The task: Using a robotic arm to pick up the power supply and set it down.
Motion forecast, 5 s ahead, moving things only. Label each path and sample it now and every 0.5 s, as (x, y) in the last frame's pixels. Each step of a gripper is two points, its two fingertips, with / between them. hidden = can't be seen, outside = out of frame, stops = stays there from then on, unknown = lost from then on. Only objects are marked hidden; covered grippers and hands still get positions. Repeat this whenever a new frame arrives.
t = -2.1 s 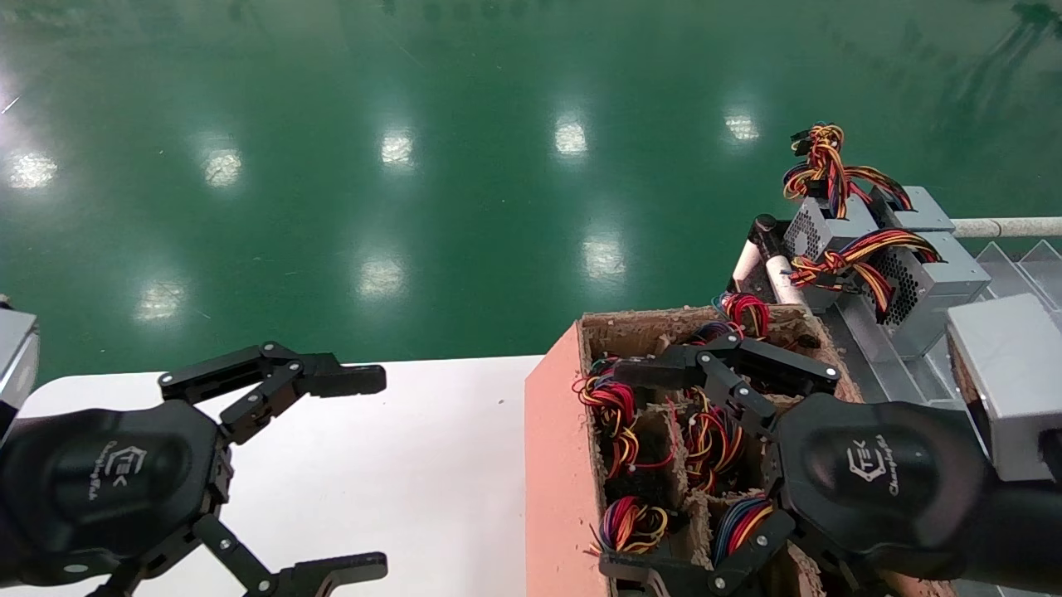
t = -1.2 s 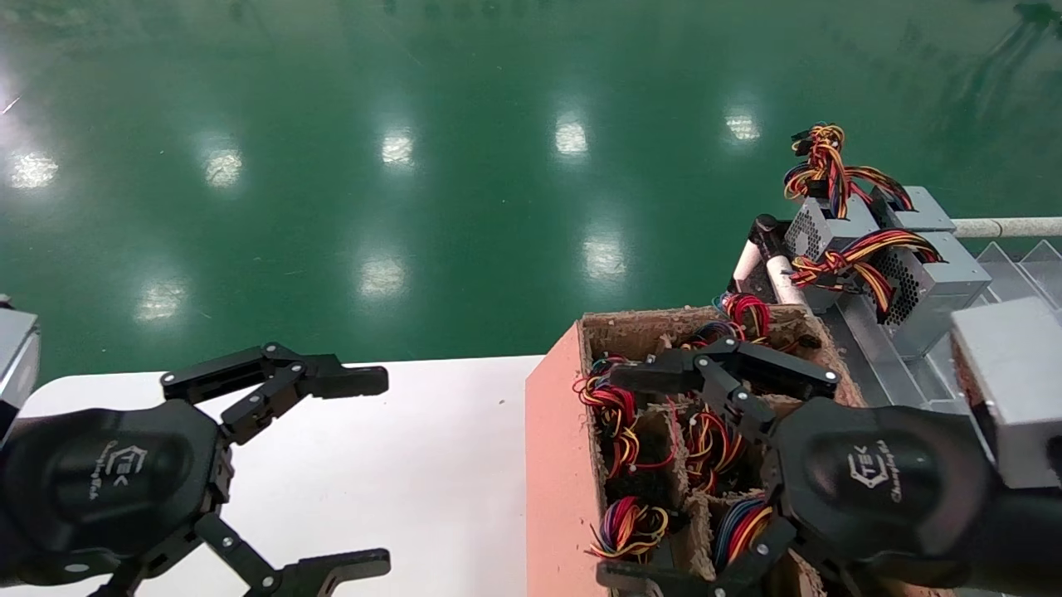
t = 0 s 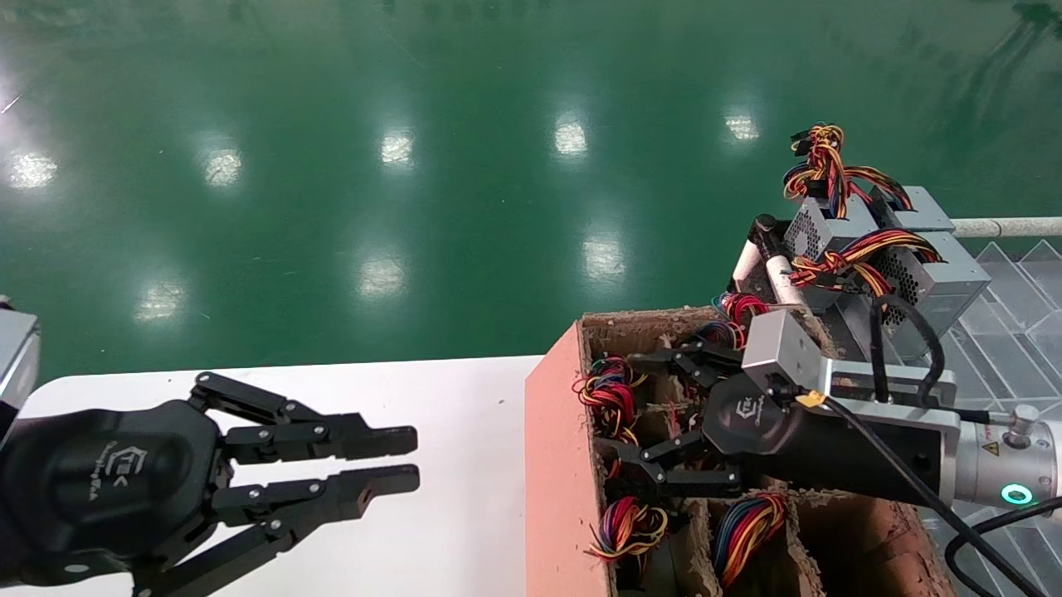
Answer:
grey power supply with coloured cable bundle: (636, 466) (636, 466) (636, 466) (647, 437) (659, 408) (718, 225) (918, 217) (961, 325) (949, 347) (900, 325) (872, 305)
robot's left gripper: (415, 489)/(414, 440) (417, 469)/(417, 459) stops
robot's right gripper: (624, 461)/(646, 392) (624, 452)/(638, 408) (624, 437)/(630, 421) (641, 405)/(644, 395) (696, 282)/(699, 272) (876, 8)/outside outside outside outside (992, 200)/(998, 195) (906, 182)/(911, 177)

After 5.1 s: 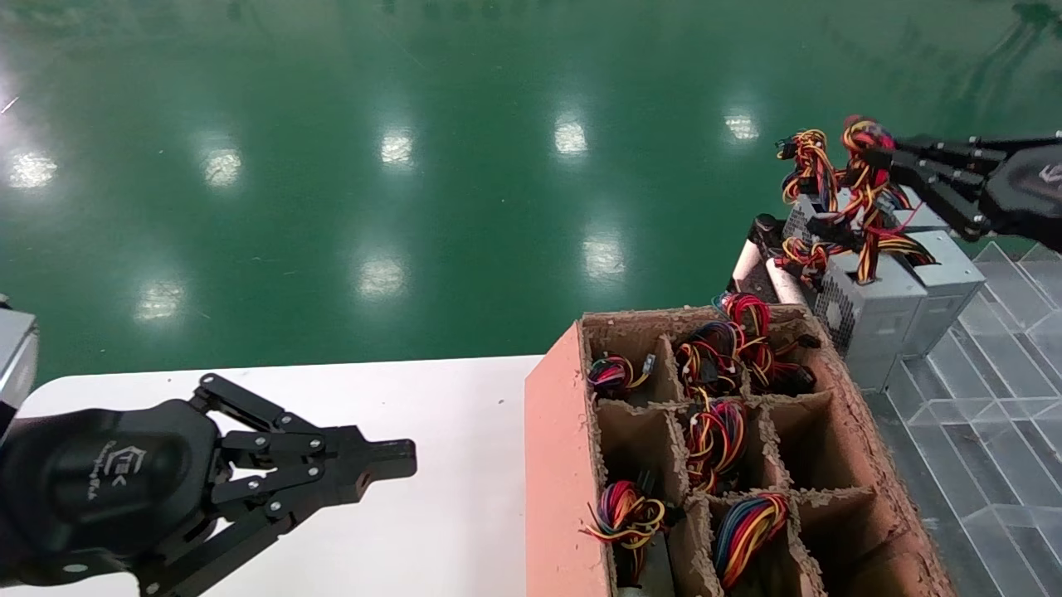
grey power supply with coloured cable bundle: (868, 302) (877, 317) (876, 325) stops
robot's left gripper: (417, 468)/(417, 459) (417, 468)/(417, 459) (417, 468)/(417, 459) (417, 468)/(417, 459) (417, 468)/(417, 459) (417, 470)/(416, 457) (414, 495)/(412, 434) (400, 537)/(398, 404) (385, 563)/(385, 388) stops
robot's right gripper: (898, 184)/(903, 180) (904, 215)/(909, 211) (902, 201)/(911, 192) (892, 169)/(920, 139) (857, 194)/(899, 137) (798, 253)/(835, 179) (729, 346)/(752, 255) (661, 508)/(668, 375) outside/(638, 435) (643, 576)/(644, 421) (644, 571)/(646, 417)

